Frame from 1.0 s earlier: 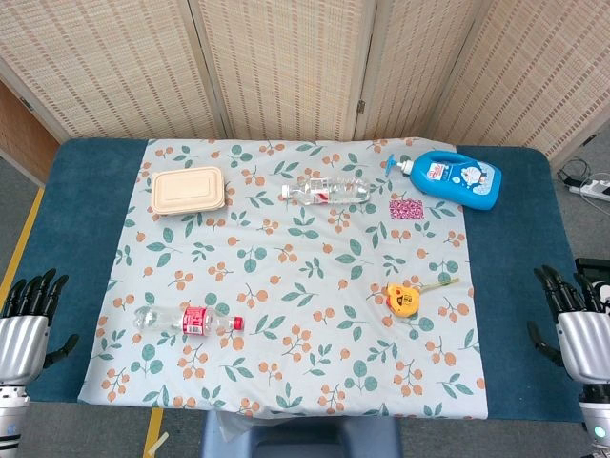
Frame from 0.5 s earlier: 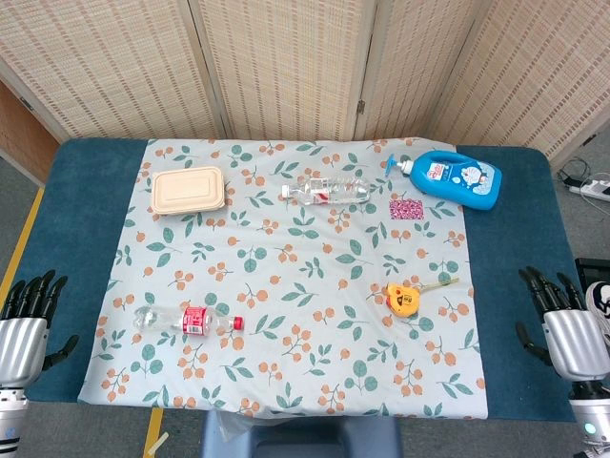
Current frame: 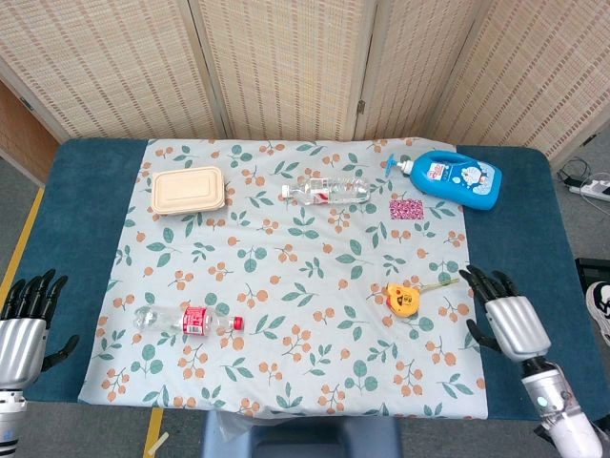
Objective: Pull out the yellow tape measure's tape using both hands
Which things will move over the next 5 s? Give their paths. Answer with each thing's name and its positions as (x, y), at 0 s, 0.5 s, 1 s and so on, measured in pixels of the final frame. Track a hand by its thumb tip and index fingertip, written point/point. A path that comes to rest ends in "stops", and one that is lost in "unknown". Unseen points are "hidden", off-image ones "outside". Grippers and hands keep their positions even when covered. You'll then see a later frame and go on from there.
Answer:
yellow tape measure: (403, 300) (403, 300) (403, 300) (394, 302) (398, 303) (397, 303) (397, 303) (374, 281) (339, 263) (310, 261) (299, 265)
left robot hand: (77, 337)/(66, 277) (80, 339)/(71, 279) (83, 340)/(75, 280) (81, 342)/(73, 281) (81, 344)/(74, 284) (80, 345)/(73, 285) (83, 341)/(77, 283) (121, 316)/(123, 262) (180, 294)/(192, 243) (232, 292)/(249, 241) (256, 299)/(277, 251)
right robot hand: (469, 321)/(459, 271) (416, 323)/(400, 278) (404, 318)/(387, 275) (394, 326)/(374, 283) (412, 317)/(391, 277) (409, 319)/(387, 282) (407, 318)/(389, 288) (380, 298)/(365, 264) (341, 281)/(331, 243) (312, 279)/(302, 241) (302, 284)/(291, 246)

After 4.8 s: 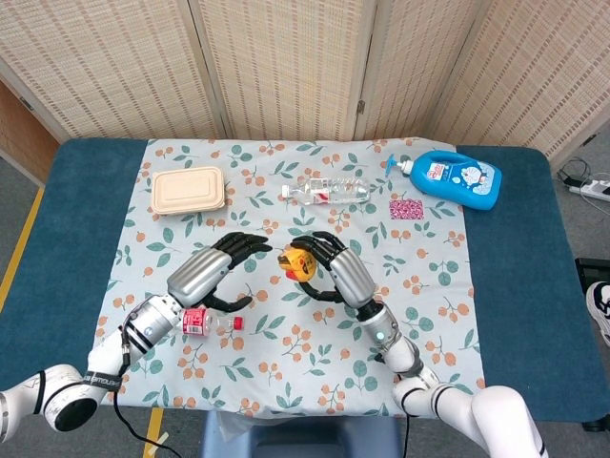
yellow tape measure: (298, 264) (299, 267) (300, 268) (302, 267) (302, 267) (301, 266) (300, 263) (300, 262) (318, 256) (357, 244) (404, 235)
left robot hand: (251, 299)/(272, 249) (264, 299)/(286, 254) (267, 300)/(289, 260) (268, 296)/(287, 262) (266, 292)/(278, 268) (269, 287)/(272, 272) (270, 281)/(269, 273) (268, 271)/(267, 267) (251, 267)/(251, 261) (220, 263)/(221, 257) (190, 258)/(190, 252)
right robot hand: (301, 282)/(291, 244) (303, 285)/(292, 248) (303, 285)/(292, 249) (305, 284)/(293, 248) (306, 284)/(293, 248) (304, 282)/(292, 247) (303, 280)/(291, 245) (304, 279)/(292, 244) (322, 273)/(311, 237) (359, 262)/(350, 224) (404, 254)/(399, 215)

